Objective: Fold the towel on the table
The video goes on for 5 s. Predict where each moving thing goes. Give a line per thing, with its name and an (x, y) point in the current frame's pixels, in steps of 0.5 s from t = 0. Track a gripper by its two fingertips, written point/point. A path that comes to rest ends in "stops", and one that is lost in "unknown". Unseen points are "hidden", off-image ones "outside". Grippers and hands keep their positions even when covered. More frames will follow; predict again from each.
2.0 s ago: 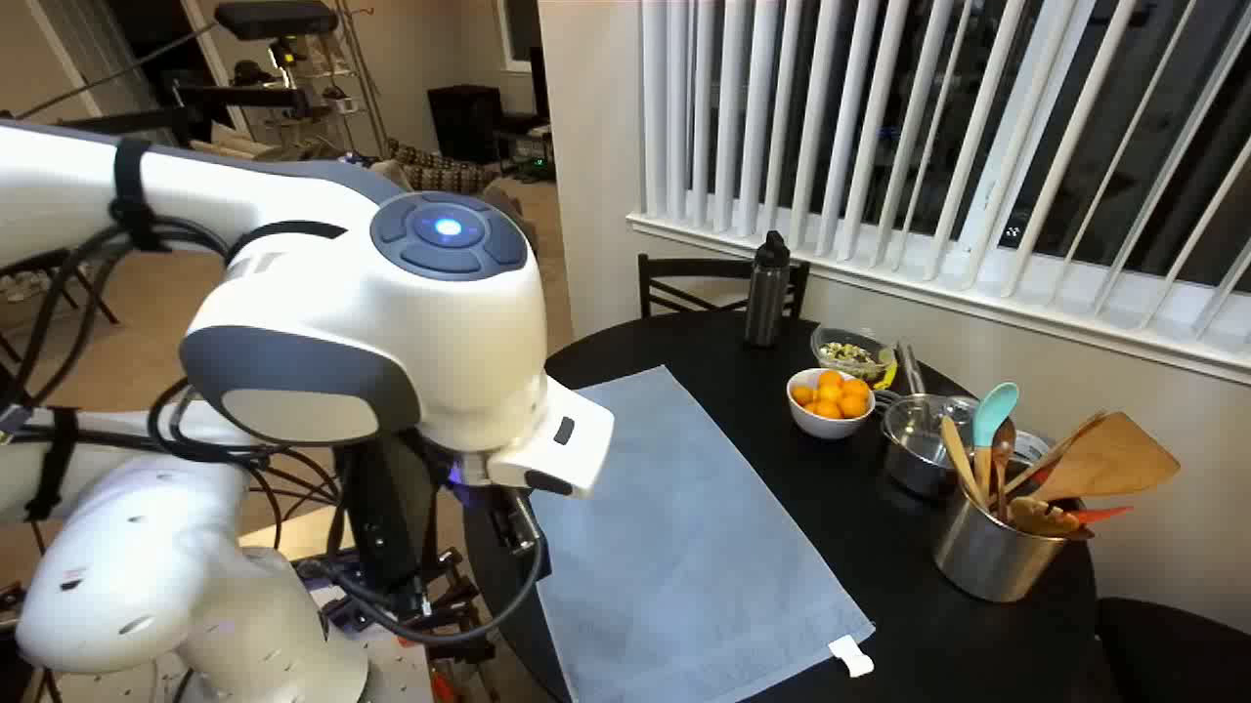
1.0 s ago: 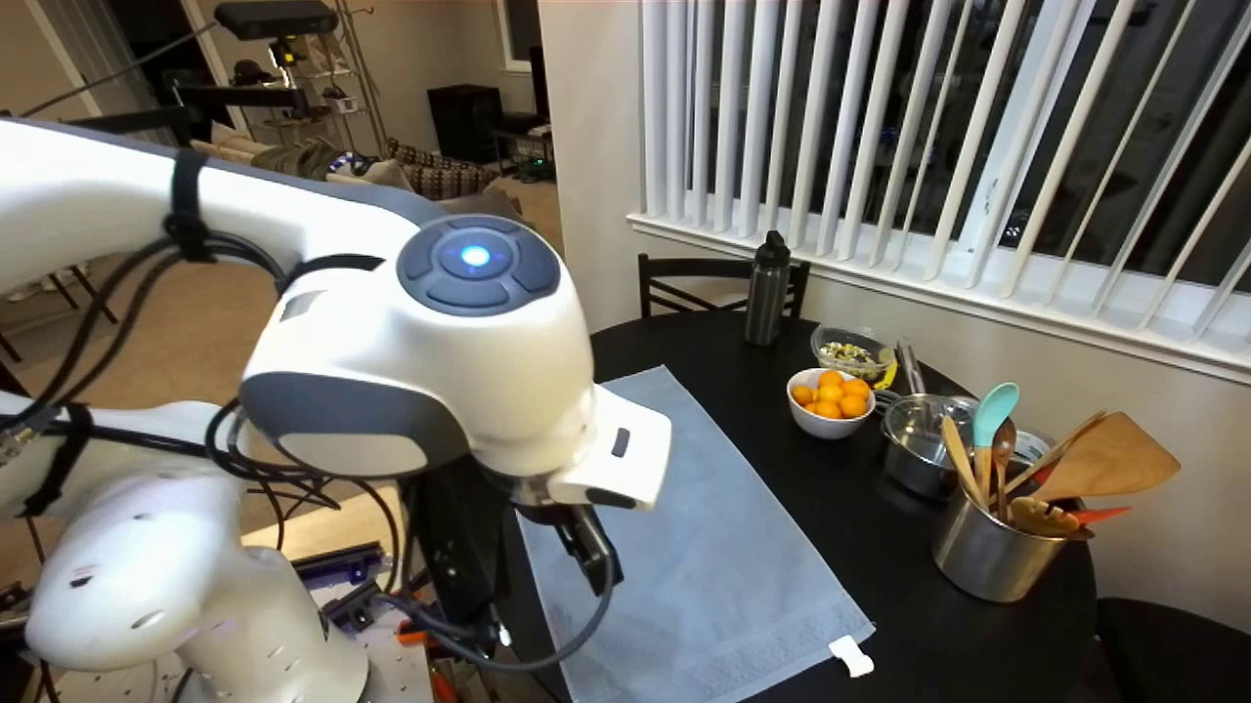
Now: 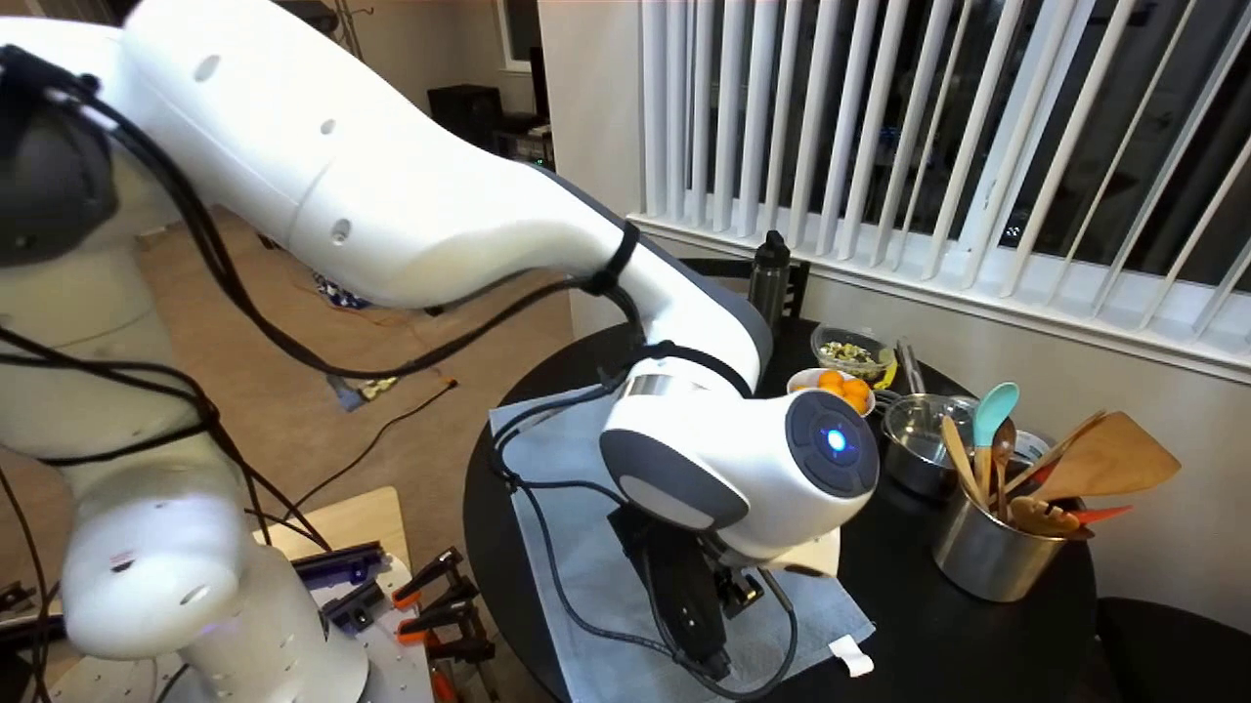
gripper: (705, 591)/(666, 523) (695, 648)/(661, 575) (704, 646)/(670, 573) outside/(731, 634) outside/(760, 639) outside/(760, 636) (762, 691)/(733, 621) (744, 672)/(716, 604) (733, 666)/(708, 602) (721, 652)/(709, 619) (715, 637)/(714, 634)

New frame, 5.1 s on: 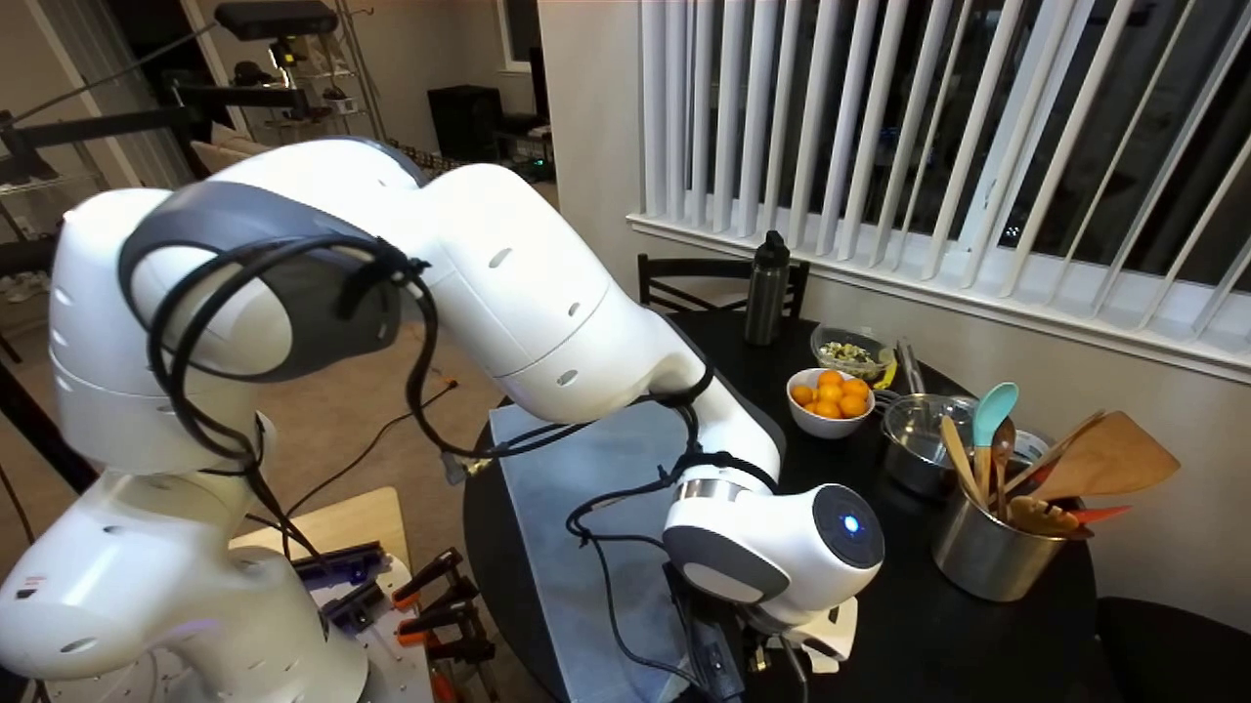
blue towel: (659, 539) (646, 528) (628, 510) (616, 492) (616, 486) (616, 486) (615, 480) (613, 465) (610, 449) (608, 443) (606, 440)
gripper: (715, 636)/(714, 634) (723, 631)/(722, 628) (682, 546)/(681, 544) (629, 475)/(628, 473) (630, 453)/(629, 451) (631, 454)/(629, 452) (626, 433)/(625, 432) (608, 369)/(607, 368) (604, 381)/(603, 380) (581, 366)/(580, 365) (580, 365)/(579, 364)

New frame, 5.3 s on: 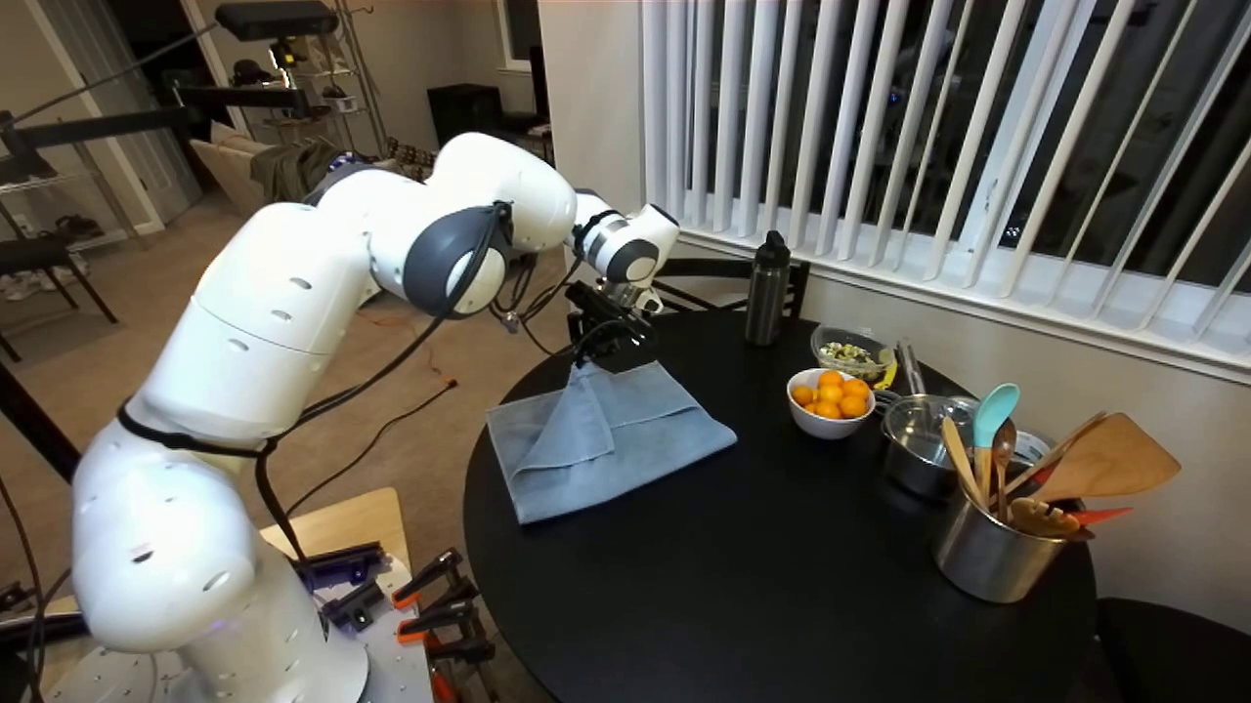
gripper: (578, 366)/(577, 365) (584, 363)/(583, 362) (592, 362)/(592, 361) (592, 368)/(581, 359) (604, 371)/(579, 350) (617, 384)/(583, 364) (634, 409)/(592, 396) (627, 432)/(585, 421) (612, 433)/(570, 419) (600, 422)/(559, 403) (599, 423)/(560, 405)

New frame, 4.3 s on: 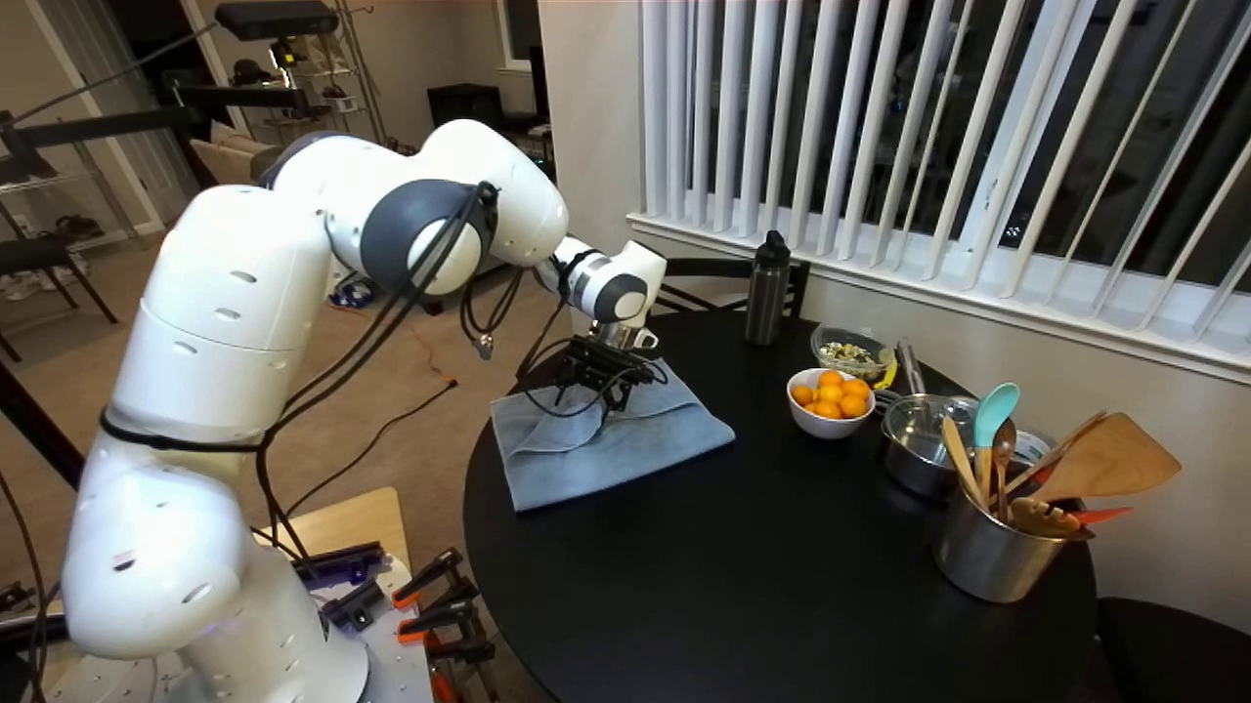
gripper: (601, 423)/(561, 405) (599, 422)/(559, 403) (591, 423)/(565, 411) (581, 421)/(575, 418) (578, 419)/(576, 418) (569, 414)/(568, 413) (555, 403)/(554, 402) (541, 390)/(540, 389) (528, 384)/(527, 383) stops

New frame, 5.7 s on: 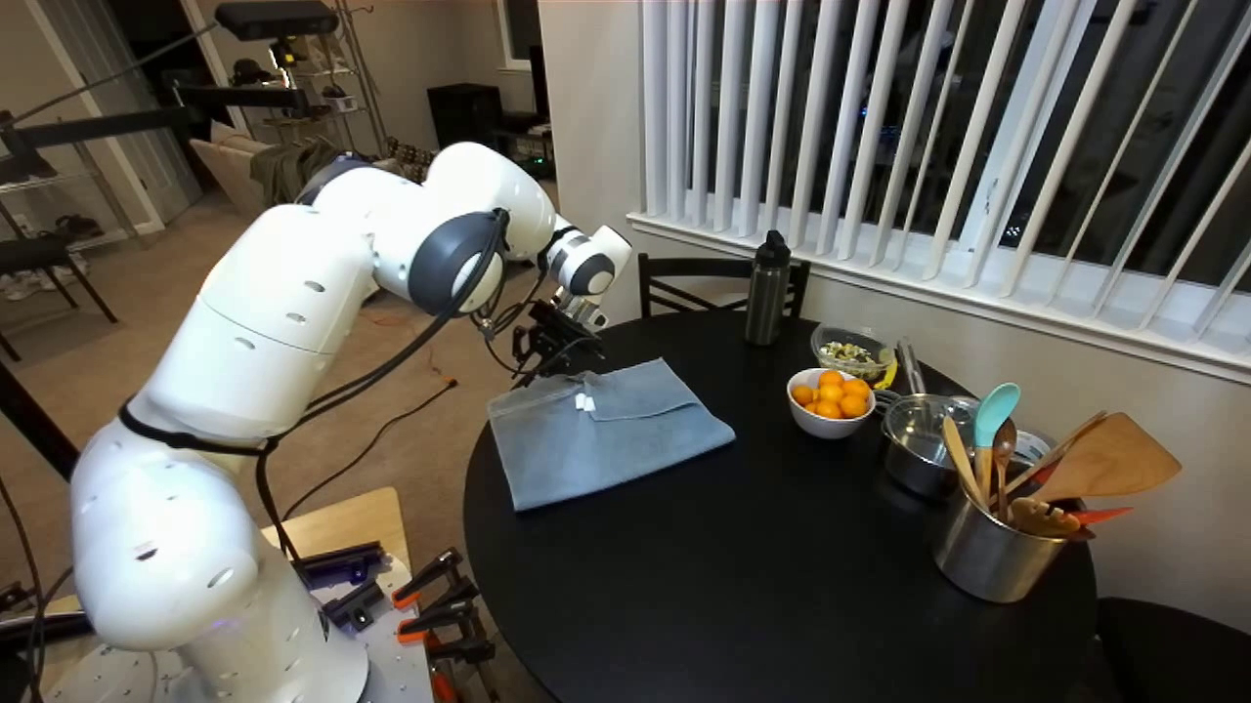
gripper: (526, 385)/(516, 379) (544, 390)/(517, 372) (601, 390)/(569, 367) (599, 400)/(573, 372) (599, 395)/(575, 367) (586, 376)/(575, 344) (600, 377)/(599, 344) (614, 410)/(623, 376) (611, 408)/(621, 375) (597, 409)/(613, 378) (601, 422)/(619, 392)

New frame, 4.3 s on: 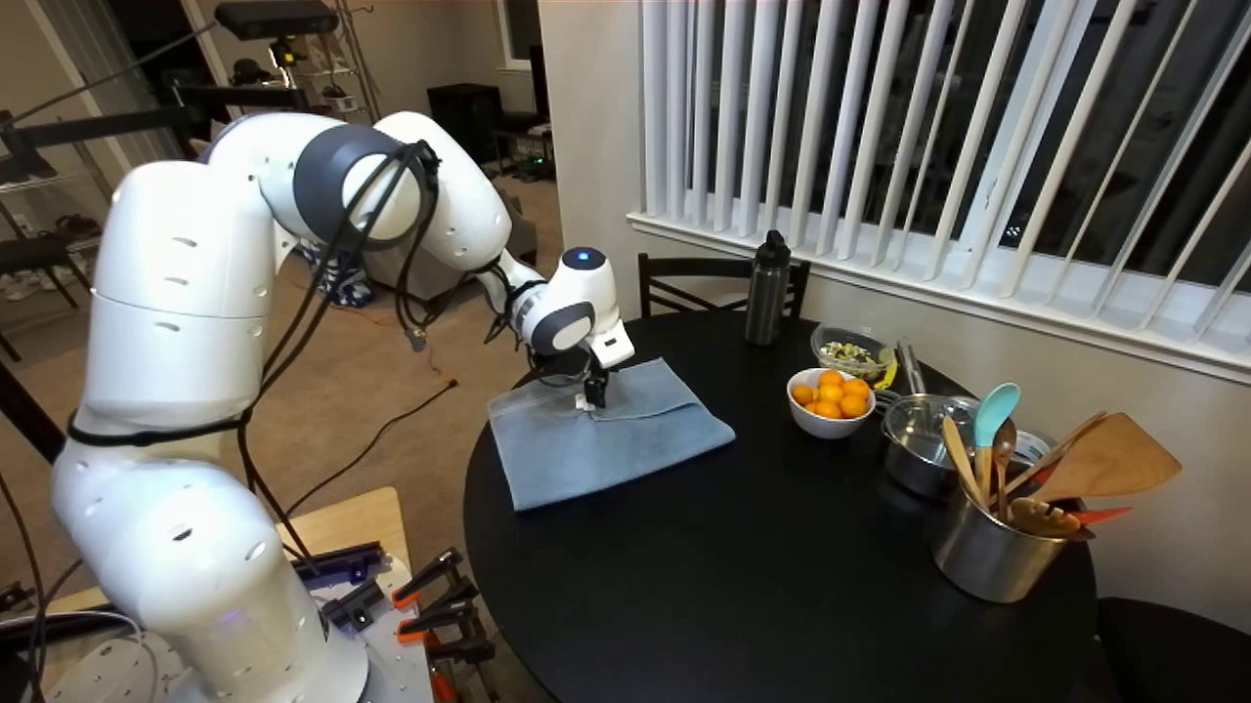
gripper: (602, 405)/(615, 372) (600, 416)/(618, 386) (595, 425)/(614, 396) (593, 421)/(611, 390) (598, 431)/(616, 400) (599, 419)/(615, 387) (606, 412)/(616, 391) (617, 405)/(619, 401) (620, 388)/(620, 387) (627, 360)/(628, 359) (631, 352)/(631, 351)

